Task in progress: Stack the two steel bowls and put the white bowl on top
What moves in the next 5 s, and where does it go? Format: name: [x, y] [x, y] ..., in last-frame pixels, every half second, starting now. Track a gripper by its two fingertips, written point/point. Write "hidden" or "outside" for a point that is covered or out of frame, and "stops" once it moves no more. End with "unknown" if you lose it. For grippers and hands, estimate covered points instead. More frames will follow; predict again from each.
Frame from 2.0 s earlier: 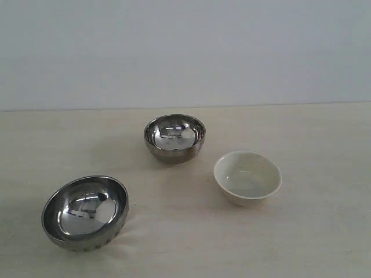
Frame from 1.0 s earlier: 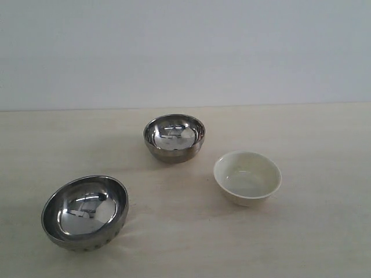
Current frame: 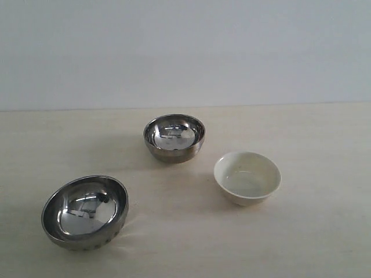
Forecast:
robot's left gripper: outside outside outside outside [8, 104]/[10, 103] [84, 97]/[86, 96] [98, 85]/[100, 84] [92, 94]/[113, 92] [85, 111]/[107, 109] [115, 116]/[134, 116] [132, 121]/[150, 121]

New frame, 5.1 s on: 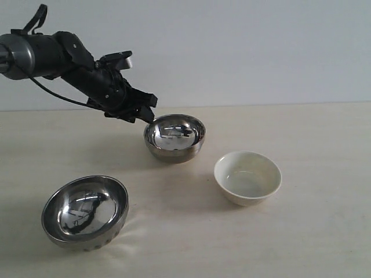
smooth steel bowl: [174, 138] [174, 138] [173, 128] [170, 131] [163, 155] [166, 176] [173, 193] [173, 201] [176, 203] [176, 211] [176, 211]
steel bowl with dimpled base: [85, 213] [85, 213] [85, 213] [85, 213] [85, 213] [85, 213] [85, 213] [85, 213] [82, 214] [77, 216] [77, 216]
robot's left gripper: [138, 122]/[156, 122] [143, 139]/[160, 139] [153, 140]/[155, 140] [143, 102]/[145, 102] [145, 135]/[147, 135] [145, 167]/[147, 167] [152, 182]/[154, 182] [154, 185]/[156, 186] [157, 182]/[159, 182] [156, 197]/[158, 197] [149, 194]/[167, 198]

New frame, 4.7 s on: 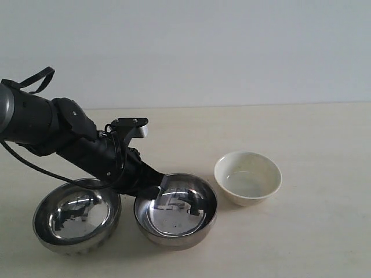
steel bowl with dimpled base: [77, 216] [76, 217] [76, 217] [75, 217] [75, 217] [75, 217] [75, 217] [75, 217] [74, 217] [71, 214] [67, 210]
robot's left gripper: [156, 197]/[158, 197] [149, 192]/[169, 196] [144, 153]/[165, 157] [109, 115]/[112, 115] [44, 187]/[47, 187] [15, 197]/[33, 196] [6, 185]/[43, 185] [20, 211]/[54, 213] [34, 227]/[57, 228] [46, 221]/[52, 222] [44, 215]/[47, 215]

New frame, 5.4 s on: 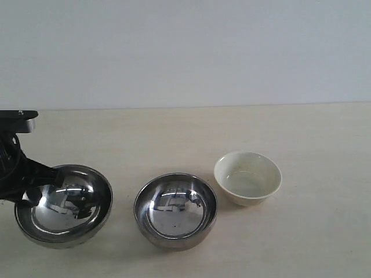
steel bowl with dimpled base: [64, 206] [84, 185] [104, 165] [148, 165] [171, 173] [168, 183] [169, 184] [169, 183] [170, 183] [171, 194] [173, 191]
robot's left gripper: [32, 204]/[36, 204] [63, 174]/[66, 174] [80, 158]/[83, 158] [122, 157]/[124, 157] [149, 172]/[151, 172] [147, 179]/[150, 179] [147, 179]/[150, 179] [147, 179]/[150, 179] [149, 178]/[151, 178] [150, 191]/[152, 192] [152, 181]/[154, 182]

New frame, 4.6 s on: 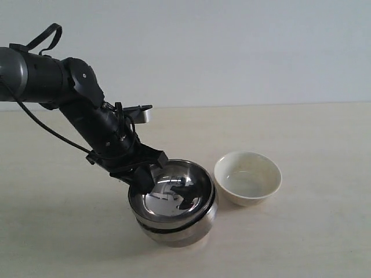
smooth steel bowl: [177, 209] [177, 210] [177, 211] [177, 211] [177, 211] [177, 211] [182, 213] stops
steel bowl with dimpled base: [172, 197] [174, 189] [175, 184] [176, 190] [177, 196] [177, 202] [182, 203] [184, 204] stops
robot's left gripper: [150, 192]/[152, 192] [152, 181]/[155, 181] [155, 180]/[157, 181] [145, 184]/[166, 185] [133, 176]/[143, 176] [134, 180]/[142, 179] [137, 193]/[145, 193] [132, 173]/[142, 174] [127, 173]/[152, 172] [128, 186]/[153, 186] [126, 182]/[151, 182]

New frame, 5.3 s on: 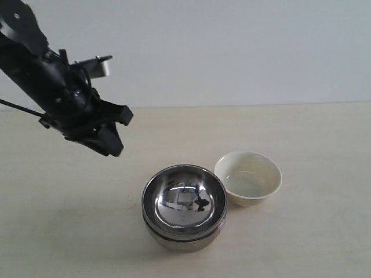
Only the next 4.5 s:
robot's left gripper: [112, 153]/[122, 153] [71, 153]/[73, 153] [20, 215]/[22, 214] [9, 201]/[12, 200] outside outside outside outside stops

